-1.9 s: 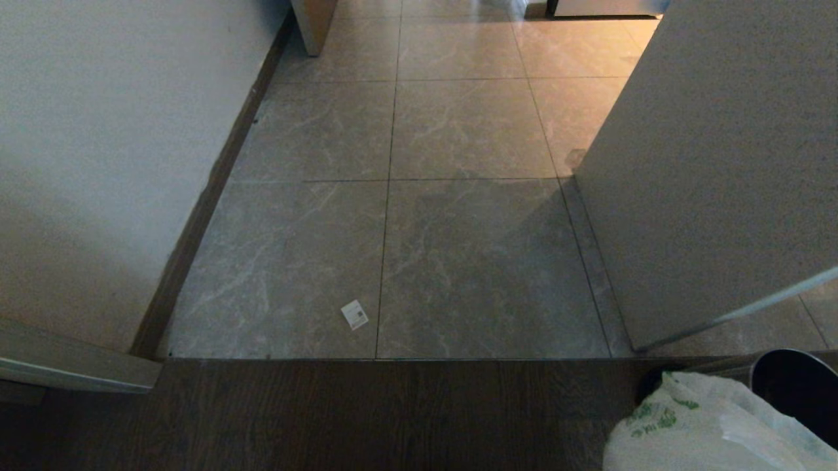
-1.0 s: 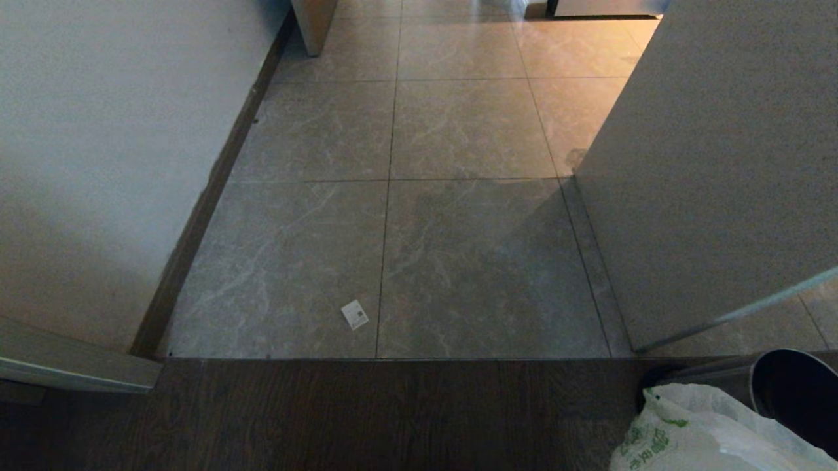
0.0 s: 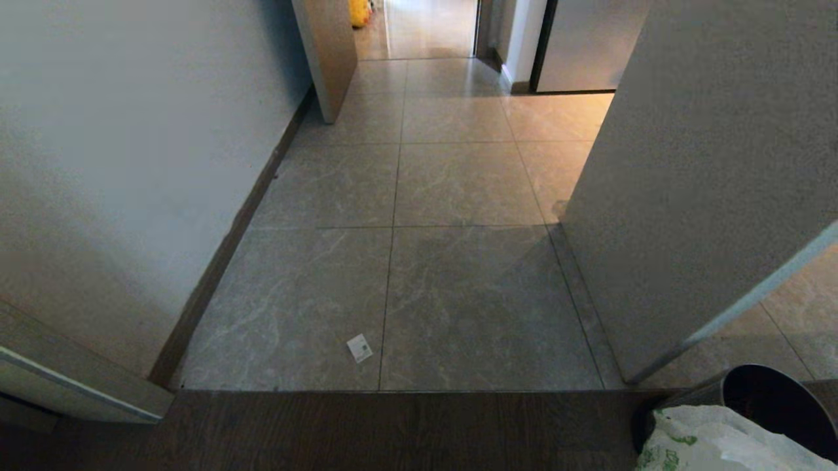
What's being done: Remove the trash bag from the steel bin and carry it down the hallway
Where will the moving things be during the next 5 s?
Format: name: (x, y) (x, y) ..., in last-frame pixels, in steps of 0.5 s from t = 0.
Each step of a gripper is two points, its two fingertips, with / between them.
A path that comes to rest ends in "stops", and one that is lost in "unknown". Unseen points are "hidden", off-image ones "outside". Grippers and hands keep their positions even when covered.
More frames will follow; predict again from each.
white plastic trash bag with green print: (717, 450) (727, 430) (726, 445) (724, 445) (732, 445) (745, 444) (741, 448) (737, 453) (729, 449) stops

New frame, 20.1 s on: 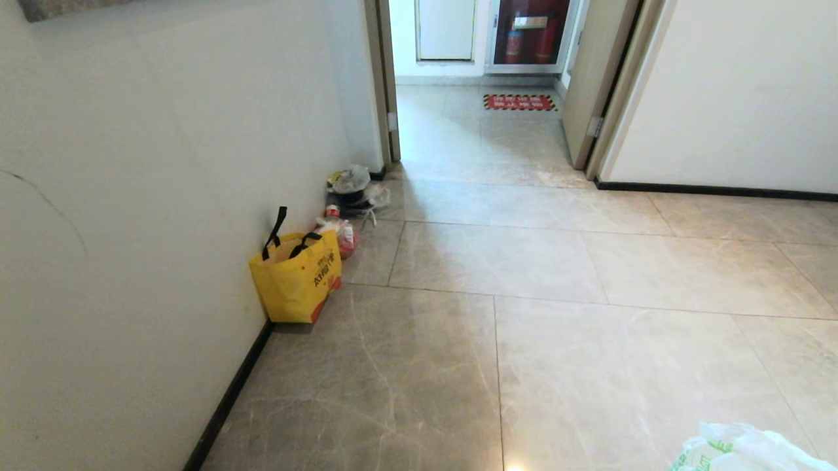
white plastic trash bag with green print: (744, 455) (727, 440) (733, 450) (733, 441) (729, 450) (733, 443) (727, 443) (720, 444) (716, 444) (733, 437) (727, 450)

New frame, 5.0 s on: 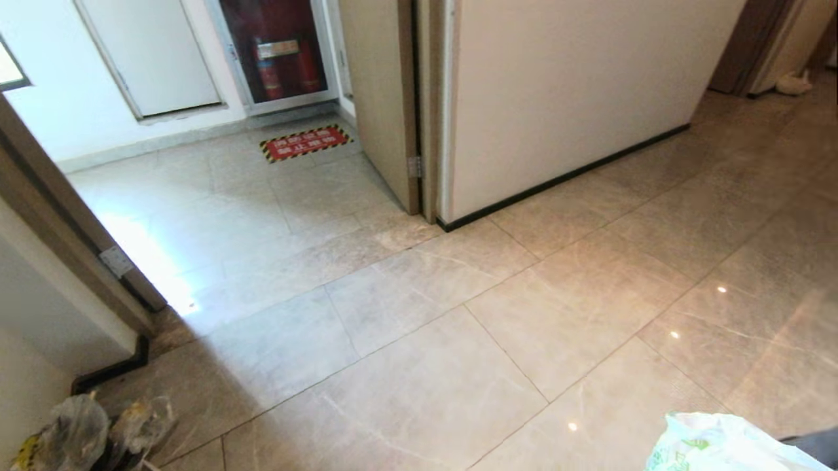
white plastic trash bag with green print: (727, 450) (730, 438) (757, 451) (721, 438) (723, 431) (715, 420) (717, 417) (732, 401) (714, 390) (658, 365) (605, 343)
robot's right gripper: outside outside outside outside outside outside outside outside (801, 373)/(803, 373) (698, 346)/(699, 346) (664, 338)/(698, 332)

